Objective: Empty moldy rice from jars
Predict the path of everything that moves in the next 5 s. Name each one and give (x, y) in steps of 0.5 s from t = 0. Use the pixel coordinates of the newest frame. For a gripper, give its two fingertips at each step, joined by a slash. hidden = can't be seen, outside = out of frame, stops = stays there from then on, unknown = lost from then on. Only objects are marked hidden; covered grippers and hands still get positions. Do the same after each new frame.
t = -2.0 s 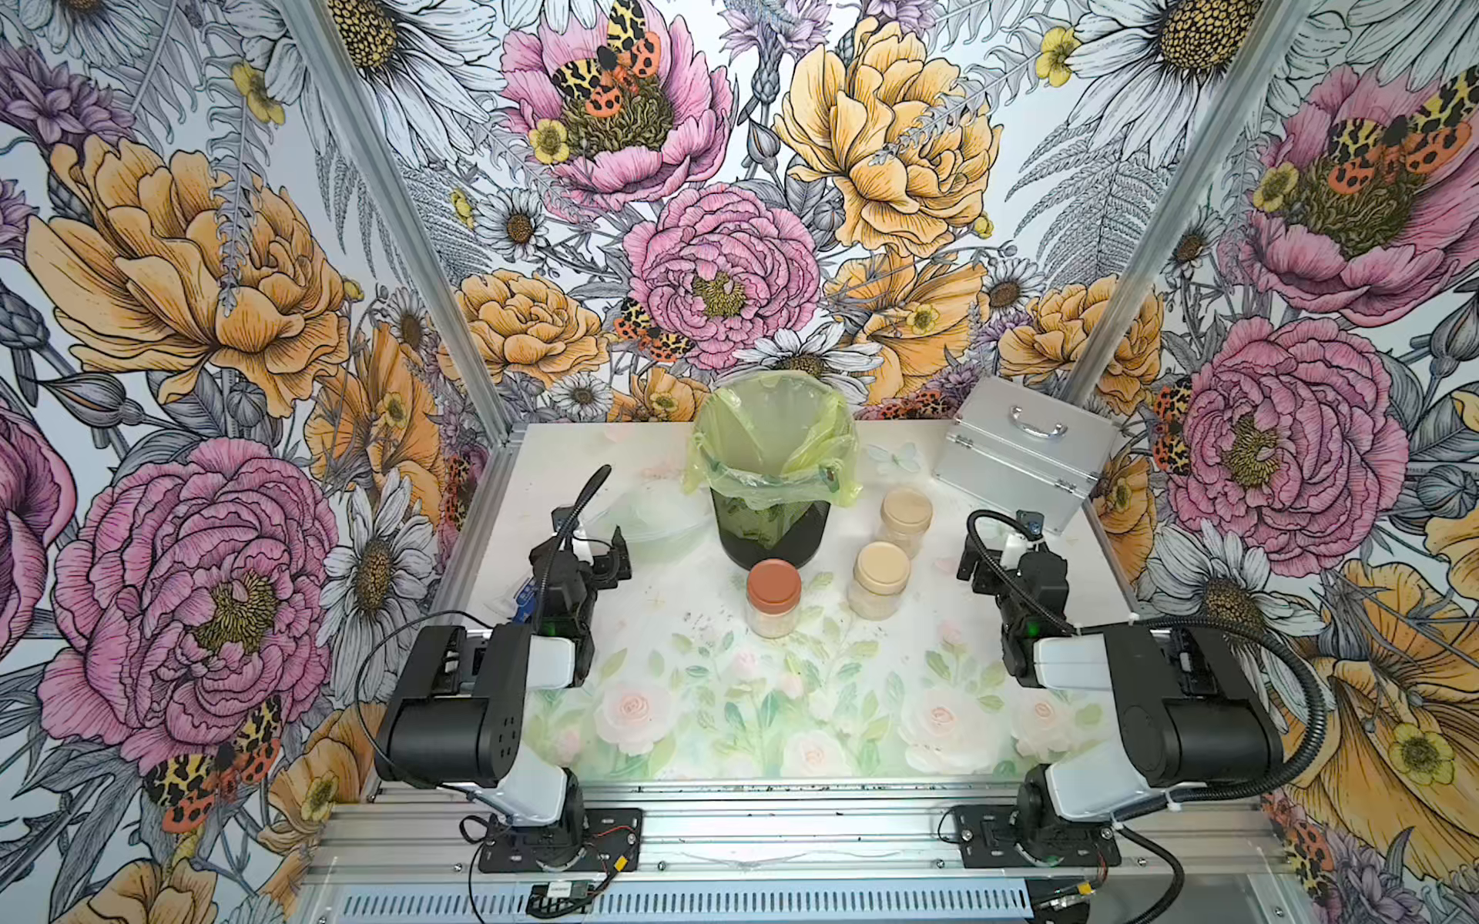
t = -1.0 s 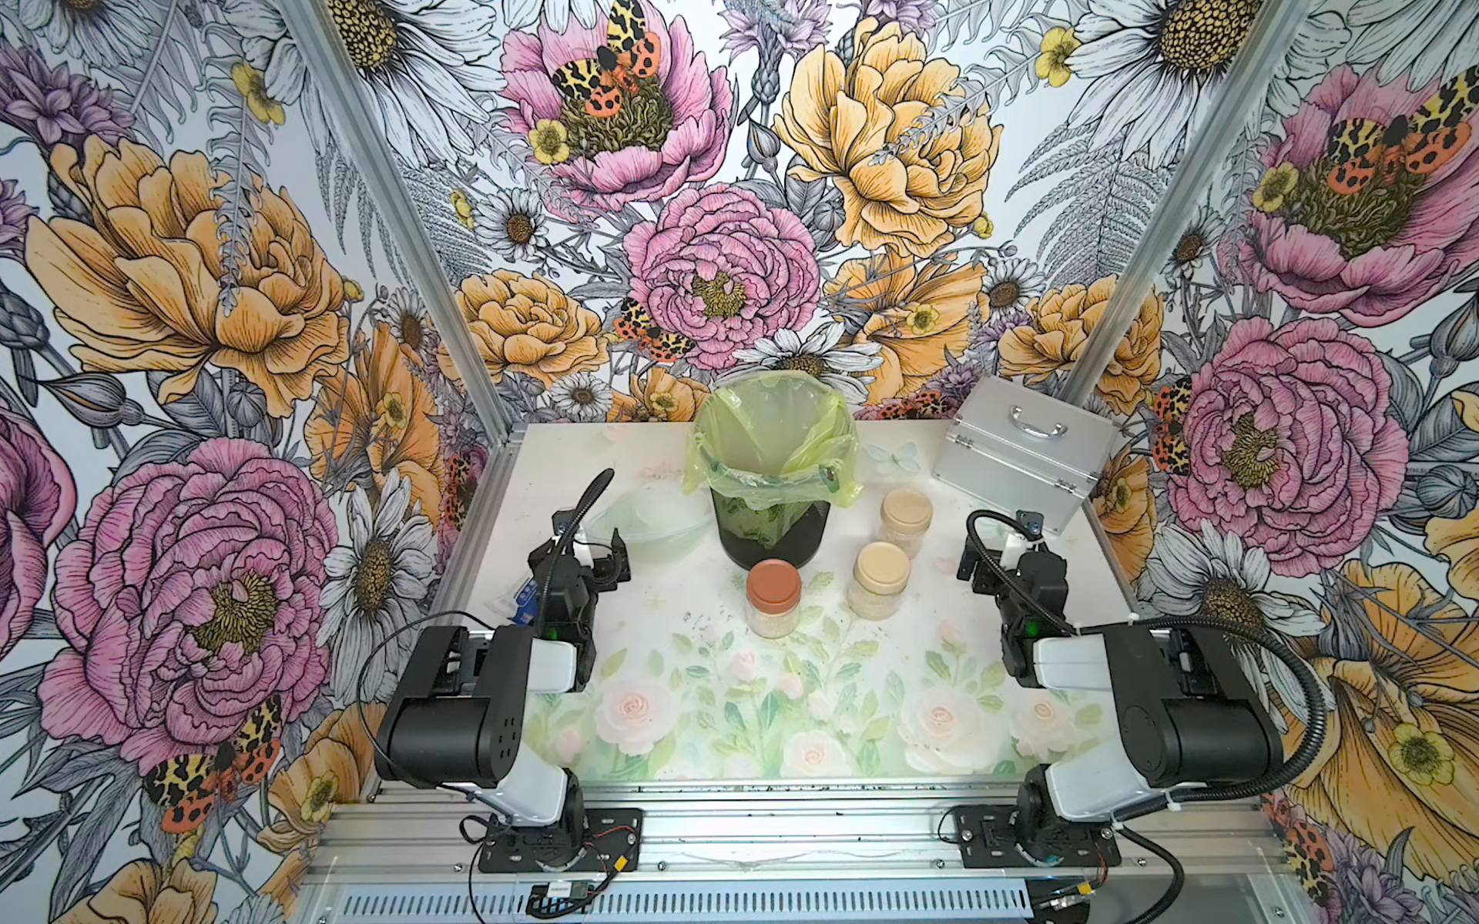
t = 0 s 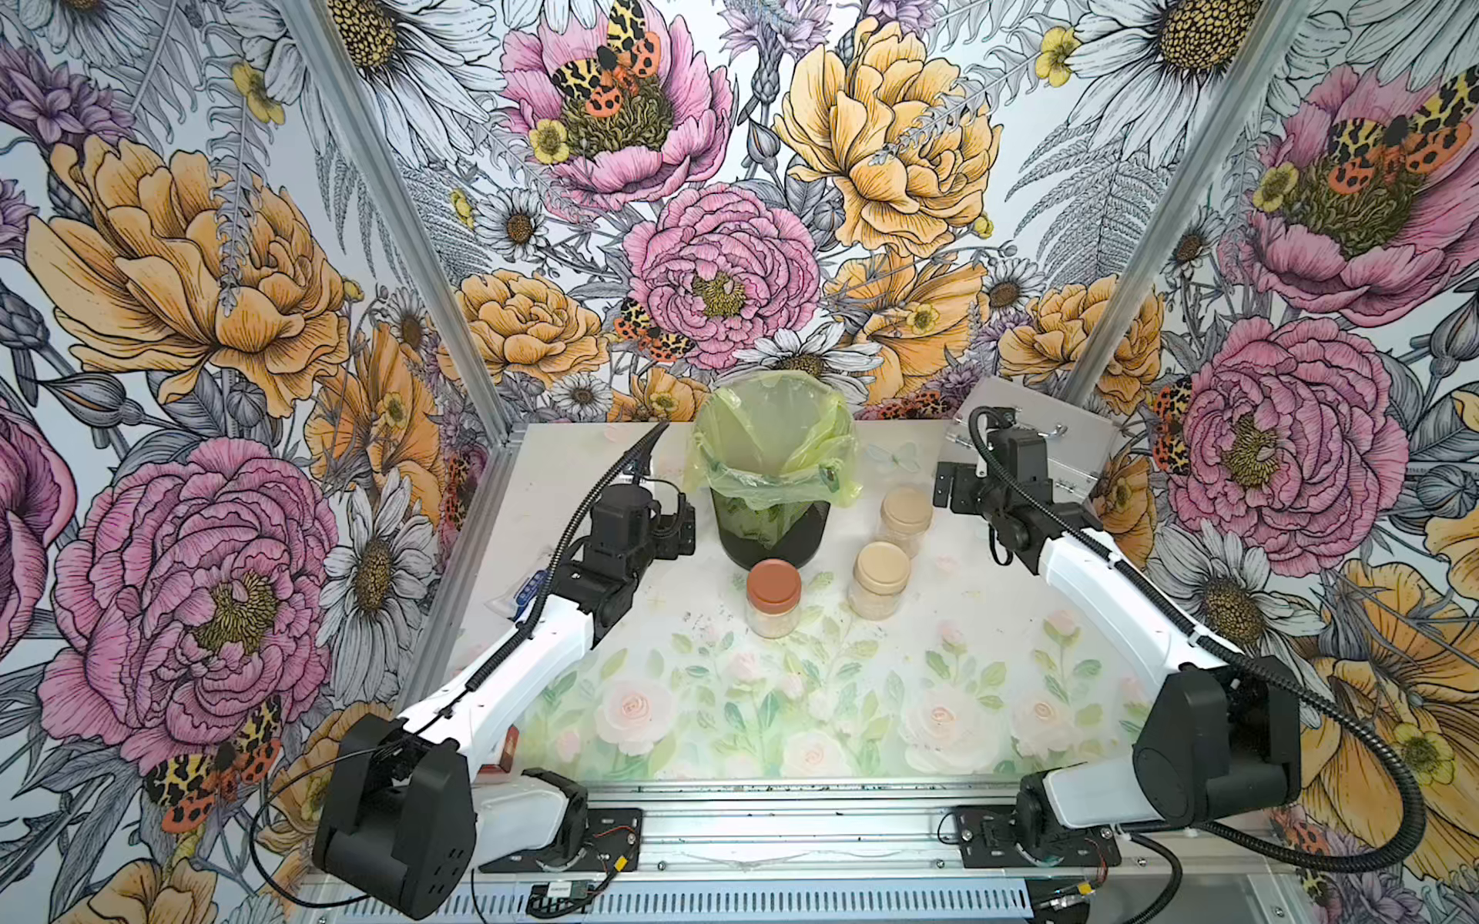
beige jar lid: (880, 566) (880, 566) (880, 566) (880, 566) (880, 566) (880, 566) (882, 568) (887, 571) (904, 571) (915, 555) (917, 559)
robot's left gripper: (625, 505)/(687, 508) (688, 532)/(752, 542) (719, 573)/(781, 590) (723, 582)/(786, 599) (721, 584)/(784, 600) (721, 584)/(784, 600) (720, 589)/(782, 605) (729, 592)/(791, 611) (756, 580)/(815, 608) (792, 599)/(843, 644) (840, 595)/(885, 651)
robot's right gripper: (943, 473)/(1005, 478) (912, 495)/(975, 506) (870, 542)/(933, 549) (862, 557)/(924, 560) (852, 559)/(912, 562) (853, 567)/(912, 571) (854, 573)/(905, 577) (856, 575)/(906, 578) (871, 575)/(924, 577) (880, 555)/(936, 558) (878, 555)/(936, 559)

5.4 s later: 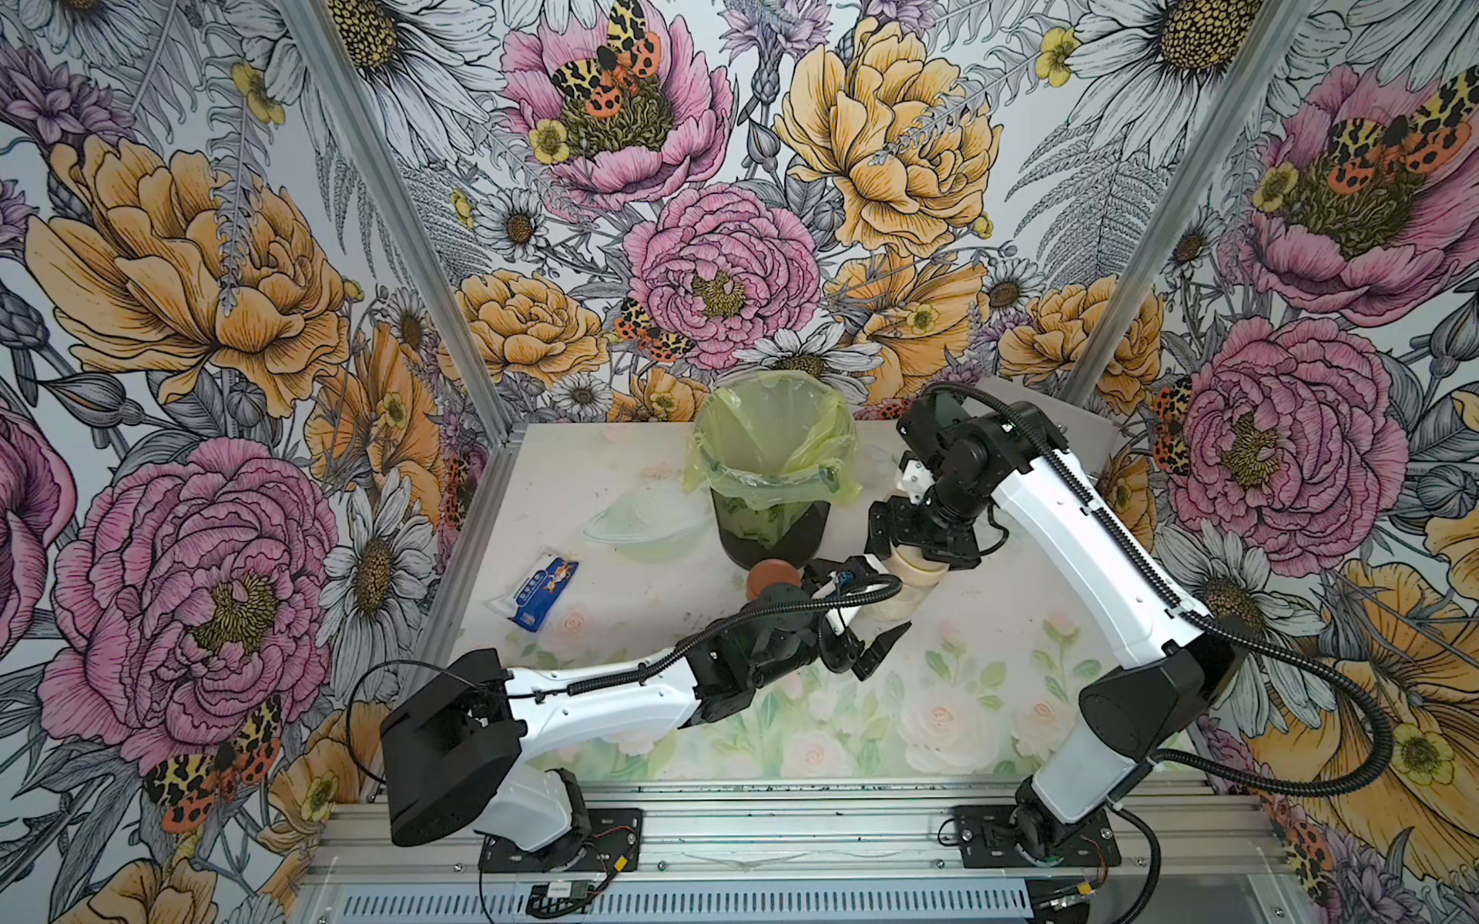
glass jar of rice: (901, 582) (894, 585) (885, 586) (874, 584) (868, 582) (873, 569) (871, 565) (868, 574) stops
robot's left gripper: (860, 569)/(907, 626) (862, 554)/(908, 609) (863, 548)/(909, 603) (848, 552)/(893, 603) (840, 556)/(884, 609) (831, 573)/(872, 631) (820, 563)/(862, 622) (832, 551)/(872, 612) stops
robot's right gripper: (869, 561)/(927, 569) (862, 559)/(920, 571) (857, 557)/(914, 571) (848, 551)/(902, 567) (841, 554)/(894, 571) (854, 538)/(905, 558) (848, 538)/(899, 557) (841, 552)/(892, 570) stops

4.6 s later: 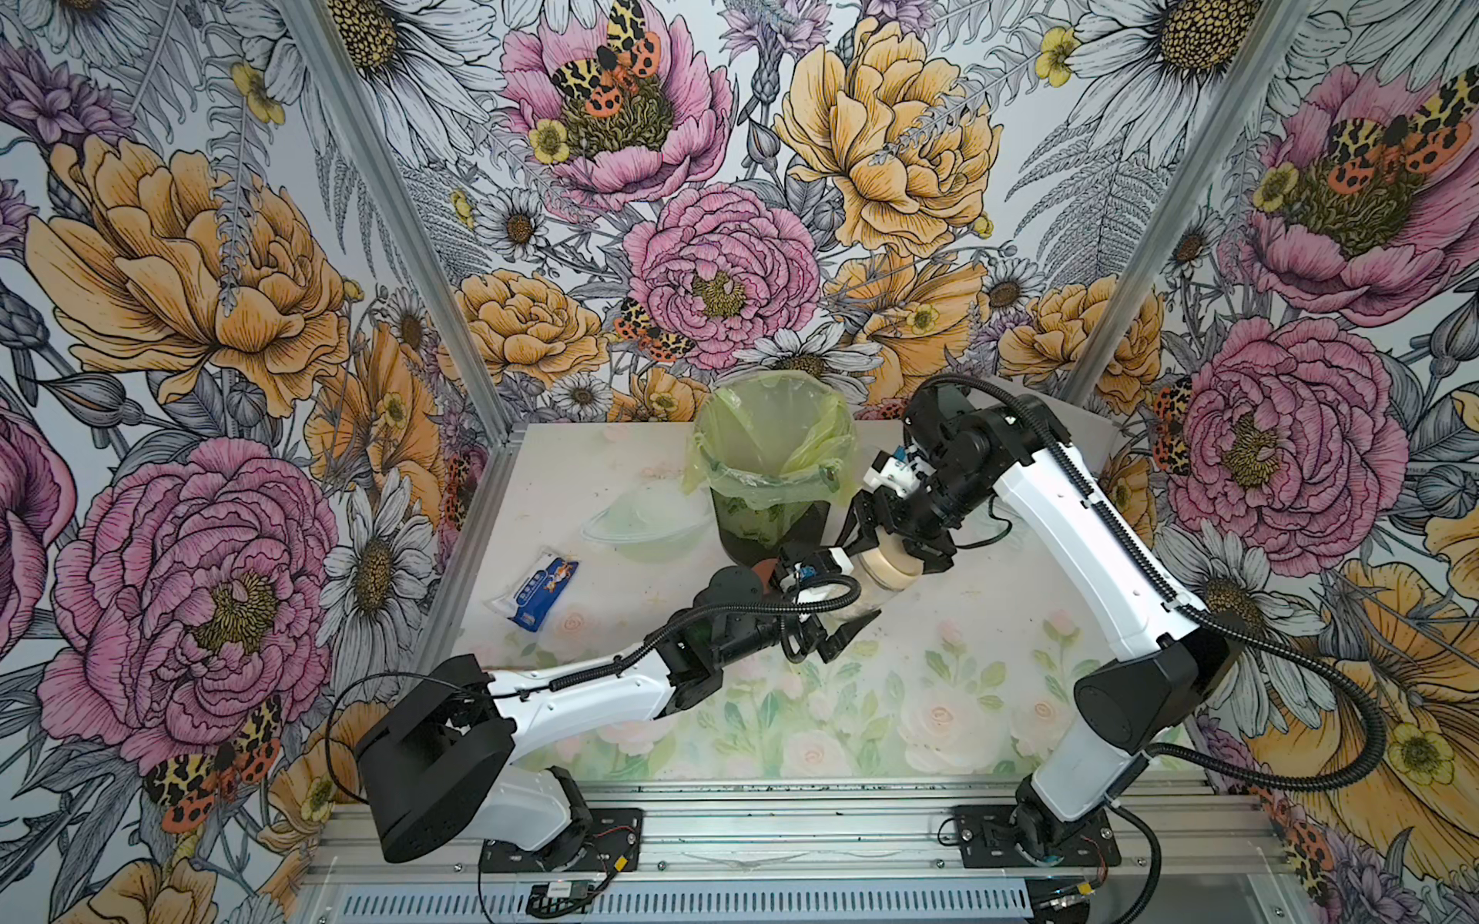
glass jar of rice: (867, 580) (867, 580) (867, 580) (865, 579) (859, 577) (854, 575) (847, 575) (841, 573) stops
beige jar lid: (890, 559) (890, 559) (890, 559) (889, 558) (884, 554) (879, 552) (874, 552) (868, 550) stops
robot's right gripper: (837, 558)/(886, 576) (837, 559)/(886, 576) (837, 559)/(887, 576) (837, 559)/(887, 576) (833, 551)/(882, 569) (828, 547)/(883, 569) (833, 541)/(887, 565) (832, 539)/(886, 565) (832, 520)/(884, 547) stops

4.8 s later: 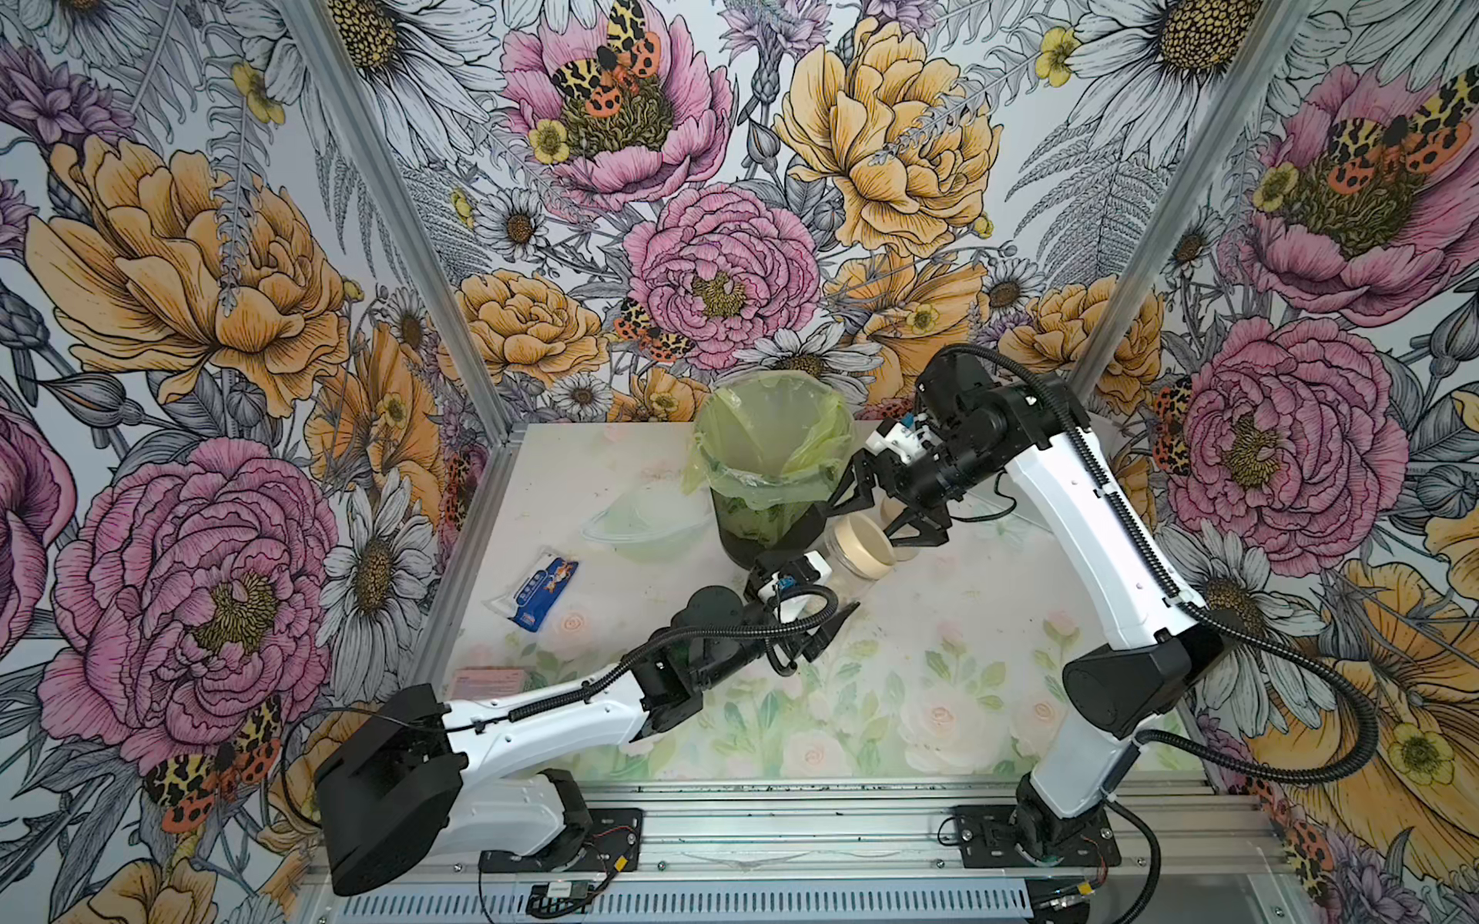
glass jar of rice: (834, 568) (828, 566) (822, 564) (816, 562) (813, 561) (816, 565) (816, 569) (812, 567) (809, 561) (796, 544) (784, 524)
beige jar lid: (862, 545) (855, 544) (847, 543) (842, 542) (839, 541) (844, 542) (846, 545) (849, 529) (857, 499) (891, 534) (915, 573)
robot's left gripper: (814, 552)/(856, 603) (804, 548)/(847, 597) (797, 549)/(839, 597) (789, 543)/(833, 591) (789, 545)/(832, 593) (794, 544)/(836, 594) (799, 549)/(837, 603) (792, 549)/(831, 603) (787, 542)/(826, 596) (780, 535)/(820, 588) (769, 506)/(815, 555)
robot's right gripper: (827, 515)/(879, 543) (825, 516)/(877, 544) (818, 528)/(871, 554) (808, 532)/(861, 557) (810, 528)/(855, 548) (817, 528)/(860, 542) (824, 544)/(860, 543) (821, 542)/(855, 534) (835, 503)/(867, 503) (860, 500)/(898, 510) (897, 578)/(948, 590)

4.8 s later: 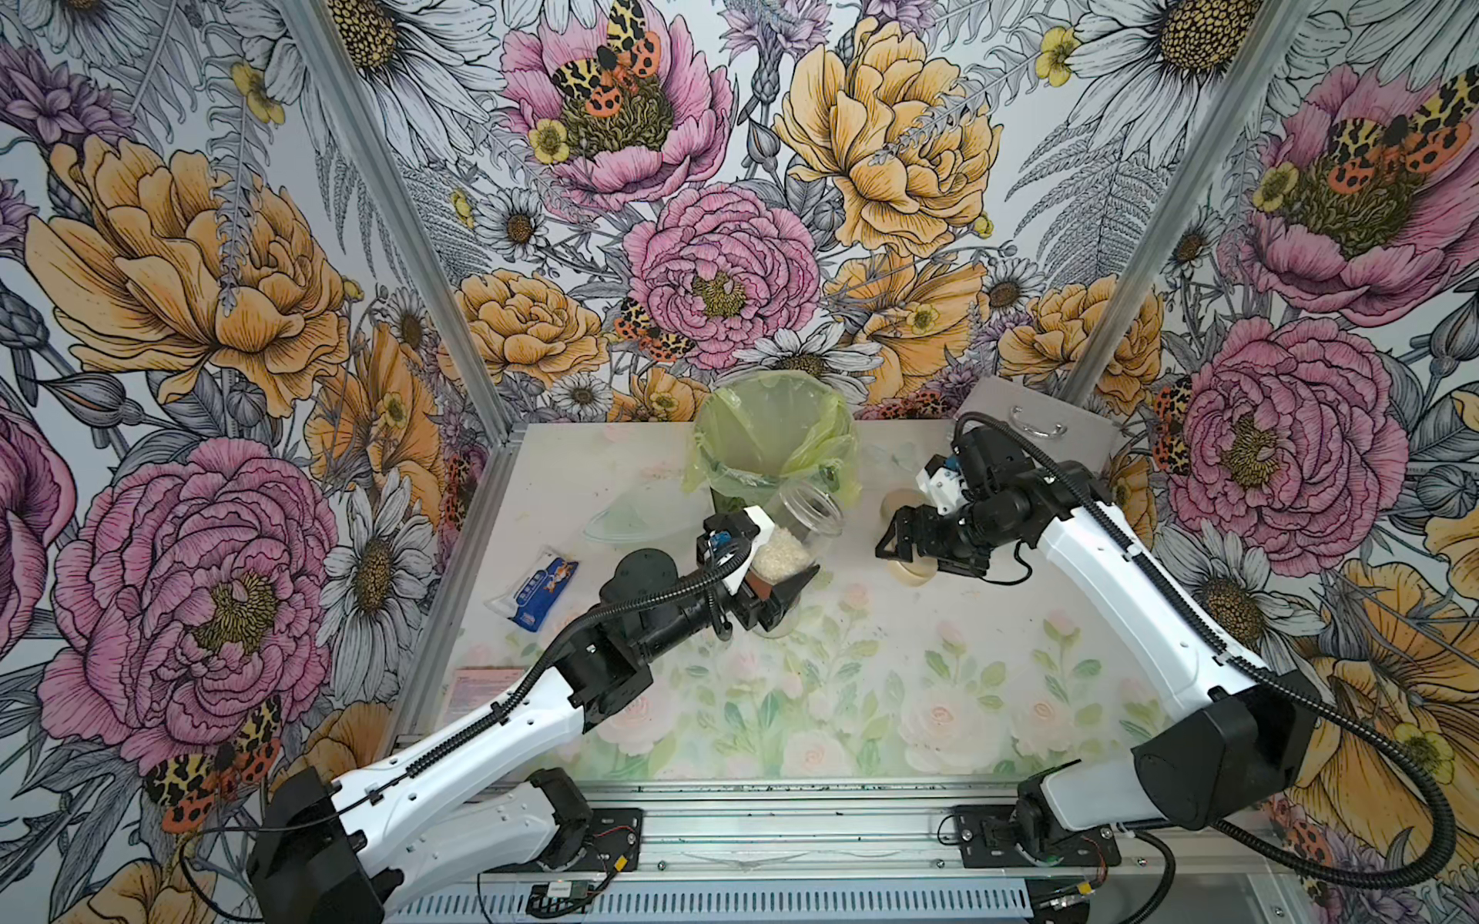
glass jar of rice: (788, 534) (778, 509) (769, 486) (767, 469) (765, 430) (756, 417) (747, 410) (739, 426) (739, 426) (738, 422) (730, 417)
beige jar lid: (910, 554) (922, 602) (931, 641) stops
robot's left gripper: (772, 516)/(816, 567) (755, 493)/(805, 533) (744, 477)/(797, 513) (746, 470)/(800, 498) (738, 441)/(792, 454) (735, 435)/(789, 436) (738, 438)/(788, 422) (726, 455)/(771, 427) (732, 456)/(771, 421) (732, 450)/(767, 409) (729, 440)/(757, 390)
robot's right gripper: (880, 552)/(927, 564) (908, 606)/(959, 620) (901, 638)/(955, 653) (900, 631)/(958, 648) (901, 538)/(962, 555) (888, 473)/(950, 491) (870, 467)/(930, 483) (842, 450)/(899, 469) (821, 432)/(870, 451) (821, 445)/(837, 453) (818, 460)/(827, 464)

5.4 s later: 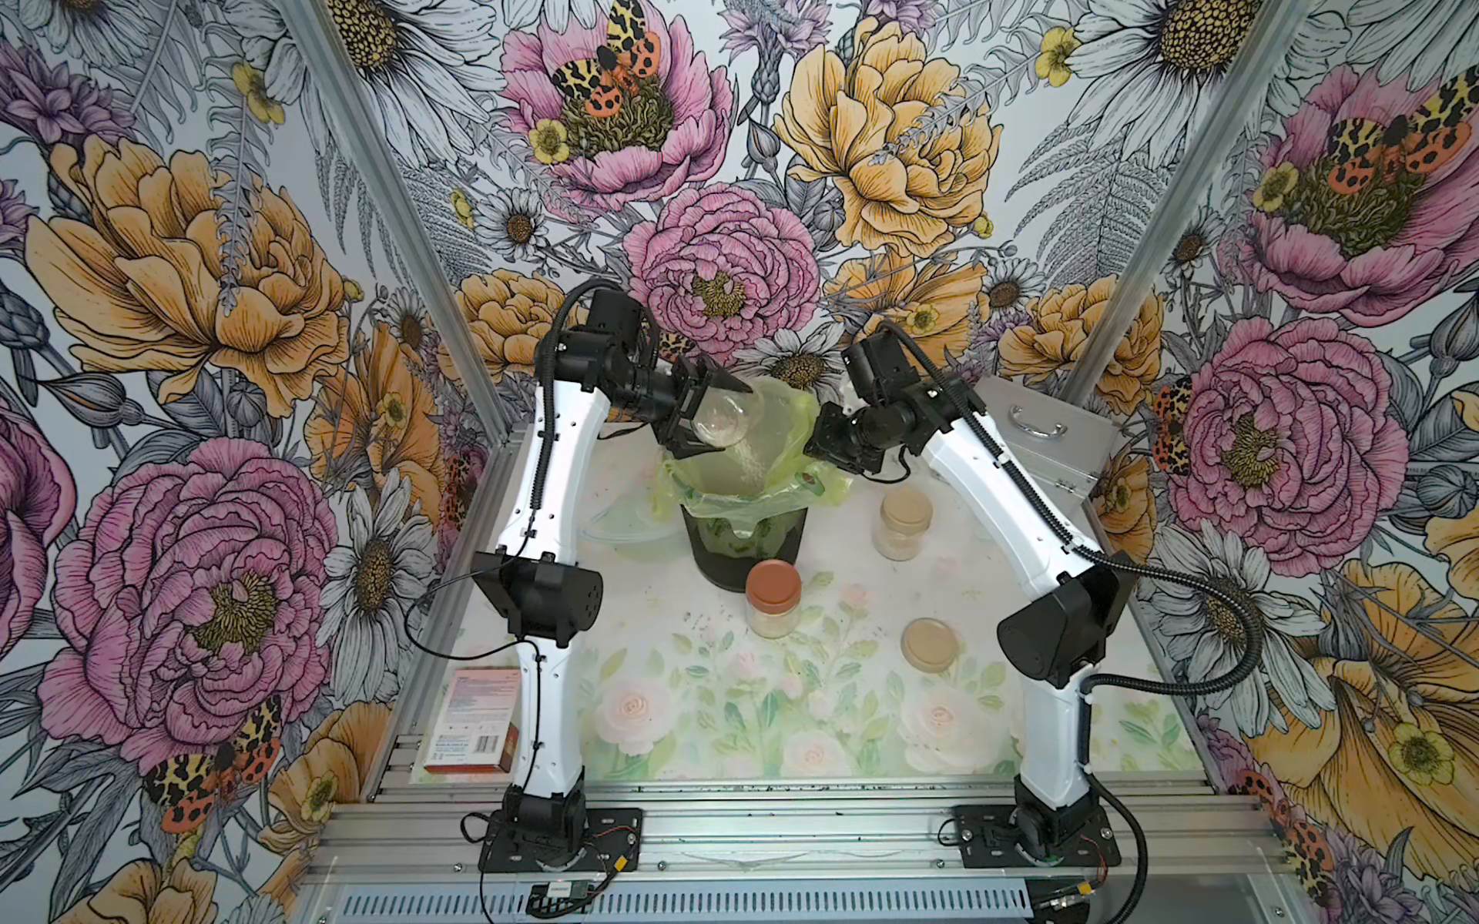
robot's left gripper: (725, 443)/(750, 391) (726, 456)/(751, 403) (723, 469)/(746, 412) (724, 474)/(747, 417) (726, 473)/(748, 417) (727, 476)/(750, 420) (735, 467)/(758, 413) (730, 467)/(753, 412) stops
robot's right gripper: (808, 449)/(825, 457) (790, 449)/(843, 471) (794, 441)/(848, 463) (792, 439)/(849, 455) (775, 446)/(833, 457) (773, 442)/(832, 454) (771, 443)/(829, 455) (768, 434)/(825, 447) (744, 418)/(793, 444) (742, 432)/(792, 446) (743, 407)/(791, 428)

